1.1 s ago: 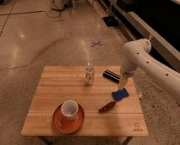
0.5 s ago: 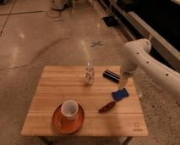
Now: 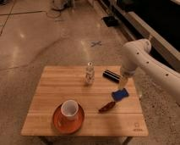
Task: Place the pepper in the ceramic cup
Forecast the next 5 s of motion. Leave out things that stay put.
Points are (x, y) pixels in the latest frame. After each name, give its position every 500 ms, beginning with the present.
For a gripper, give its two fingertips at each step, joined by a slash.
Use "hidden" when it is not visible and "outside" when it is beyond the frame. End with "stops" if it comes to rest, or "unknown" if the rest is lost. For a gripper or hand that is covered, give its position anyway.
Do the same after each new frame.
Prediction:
dark red pepper: (107, 107) (107, 107) (107, 107) (107, 107) (107, 107) (107, 107) (107, 107) (107, 108) (107, 107) (104, 106) (98, 104)
robot gripper: (119, 87)/(121, 89) (119, 87)/(121, 89) (118, 90)/(121, 93) (117, 94)/(119, 97) (116, 98)/(118, 102) (112, 99)/(117, 109) (109, 99)/(115, 114) (109, 102)/(113, 114) (110, 106)/(112, 110) (107, 104)/(110, 109) (102, 102)/(105, 107)

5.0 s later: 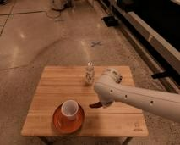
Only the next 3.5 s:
dark red pepper: (98, 104) (92, 109) (82, 112) (74, 110) (72, 109) (69, 109) (68, 110) (70, 111)
robot gripper: (102, 102)/(105, 107) (95, 107)/(98, 111) (84, 109)/(87, 113) (76, 107)/(79, 110) (73, 106)/(76, 110) (70, 106)/(74, 110) (69, 107)/(73, 111) (64, 107)/(80, 115)

